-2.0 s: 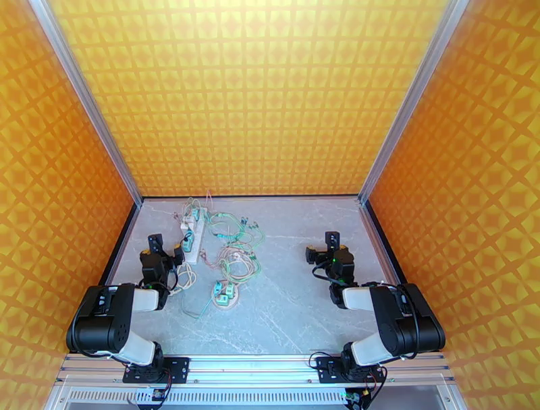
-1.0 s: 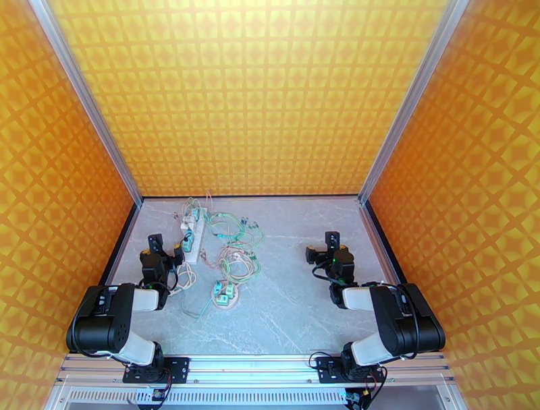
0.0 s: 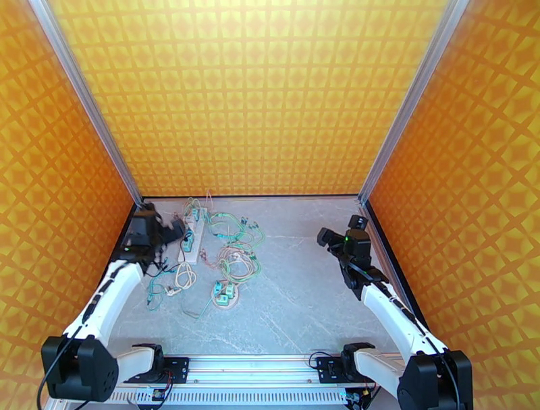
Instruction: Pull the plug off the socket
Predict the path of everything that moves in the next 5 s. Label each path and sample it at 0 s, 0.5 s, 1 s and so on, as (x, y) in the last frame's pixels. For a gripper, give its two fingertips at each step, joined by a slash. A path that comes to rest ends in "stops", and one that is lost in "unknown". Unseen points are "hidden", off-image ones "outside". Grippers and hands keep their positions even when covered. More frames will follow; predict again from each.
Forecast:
round pale pink socket: (225, 296) (225, 296) (230, 296) (254, 288) (262, 285) stops
green plug with pink cable: (223, 300) (223, 300) (228, 300) (257, 291) (267, 288) stops
teal plug with teal cable: (218, 289) (218, 289) (223, 289) (248, 284) (256, 283) (256, 283) (256, 283) hidden hidden hidden hidden
green plug with green cable: (230, 290) (230, 290) (235, 290) (259, 281) (267, 276) stops
left gripper: (149, 223)/(180, 221) (193, 270)/(205, 279) (211, 291)/(216, 295) (239, 279)/(243, 285) (245, 267)/(246, 277) (241, 268)/(242, 280) (246, 289)/(246, 302) (254, 285)/(254, 297) (256, 274)/(257, 286) stops
right gripper: (321, 232)/(350, 238) (304, 236)/(301, 250) (294, 245)/(292, 258) (290, 248)/(289, 262) (280, 261)/(280, 276) (268, 281)/(271, 295) (270, 282)/(273, 297) (272, 281)/(275, 296) (270, 282)/(273, 297) (263, 286)/(269, 300) (258, 289)/(265, 301)

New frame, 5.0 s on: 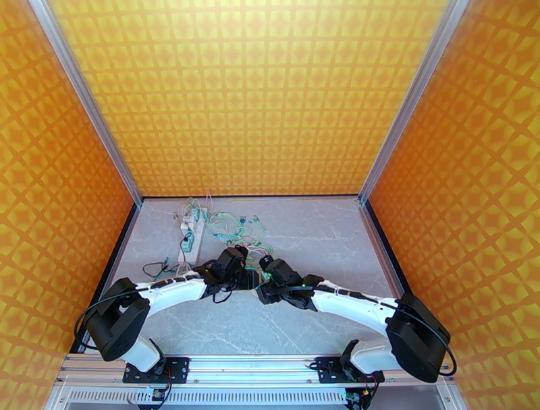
left gripper: (256, 276)/(256, 286) (256, 276)/(256, 286) (256, 274)/(256, 284) (258, 274)/(258, 284) (260, 274)/(260, 284) (261, 275)/(260, 285) (261, 275)/(260, 285) (259, 275)/(257, 288) (258, 271)/(257, 284) (252, 265)/(251, 280) (250, 264)/(249, 279)
right gripper: (258, 289)/(265, 301) (259, 288)/(266, 298) (260, 287)/(267, 295) (261, 287)/(269, 296) (264, 287)/(271, 296) (262, 289)/(269, 297) (263, 287)/(270, 295) (273, 272)/(278, 282) (248, 235)/(252, 245) (260, 193)/(263, 203) (283, 215)/(285, 225)

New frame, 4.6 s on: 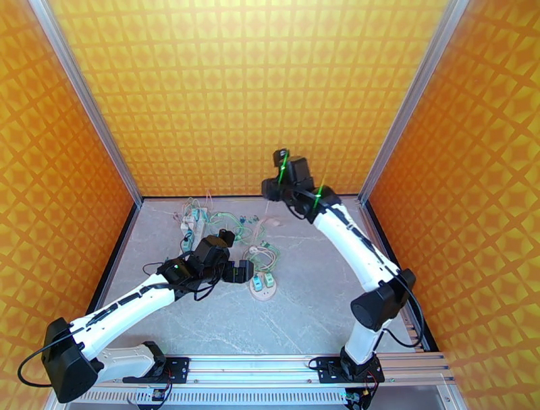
left gripper: (251, 264)/(250, 279) (250, 264)/(249, 279) (249, 264)/(248, 279) (250, 266)/(250, 280) (250, 267)/(249, 282) (254, 274)/(253, 288) (258, 277)/(257, 291) (257, 278)/(257, 290) (257, 278)/(256, 289) stops
right gripper: (264, 185)/(267, 195) (287, 223)/(290, 232) (310, 261)/(313, 270) (304, 281)/(305, 291) (303, 269)/(301, 282) (297, 259)/(296, 272) (289, 261)/(288, 274) (282, 264)/(281, 278) (276, 267)/(275, 282) (270, 271)/(268, 285) (268, 271)/(266, 285)

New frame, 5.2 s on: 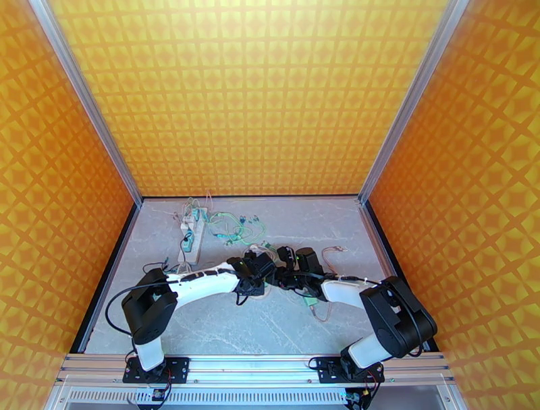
round pale pink socket: (258, 286) (257, 285) (255, 285) (252, 285) (250, 286) (250, 287) (251, 287) (250, 286) (250, 286) (247, 286) (245, 286)
left gripper: (254, 278)/(253, 288) (254, 278)/(253, 289) (251, 278)/(250, 288) (249, 278)/(248, 288) (245, 278)/(245, 288) (245, 277)/(244, 287) stops
right gripper: (267, 271)/(266, 284) (267, 271)/(265, 284) (264, 270)/(263, 284) (262, 270)/(260, 284) (261, 270)/(260, 283) (261, 271)/(261, 284) (260, 272)/(259, 285) (259, 272)/(258, 286) (258, 271)/(257, 285) stops

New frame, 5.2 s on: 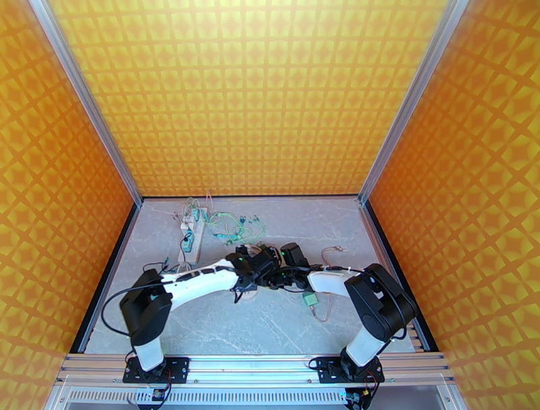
round pale pink socket: (245, 286) (245, 287) (245, 287) (245, 287) (245, 287) (245, 287) (245, 287) (245, 287) (245, 287) (258, 291) (267, 290)
teal plug with teal cable: hidden hidden hidden hidden (200, 317) (207, 312) (211, 306) stops
left gripper: (241, 278)/(240, 288) (238, 276)/(238, 286) (232, 278)/(231, 288) (210, 298)/(209, 308) (203, 304)/(204, 315) (201, 305)/(217, 312) (211, 284)/(223, 295) (208, 272)/(212, 287) (213, 278)/(215, 291) (230, 272)/(233, 284) (245, 273)/(248, 284)
right gripper: (254, 271)/(254, 284) (253, 271)/(253, 284) (253, 271)/(253, 283) (253, 272)/(253, 283) (253, 272)/(253, 284) (255, 270)/(256, 283) (251, 268)/(253, 282) (242, 273)/(244, 286) (247, 276)/(250, 285) (262, 280)/(265, 289) (270, 279)/(273, 289)

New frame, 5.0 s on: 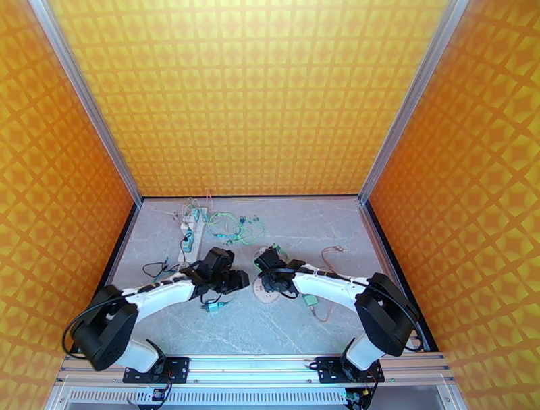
left gripper: (245, 273)/(248, 284) (253, 278)/(256, 290) (254, 276)/(256, 290) (255, 275)/(258, 290) stops

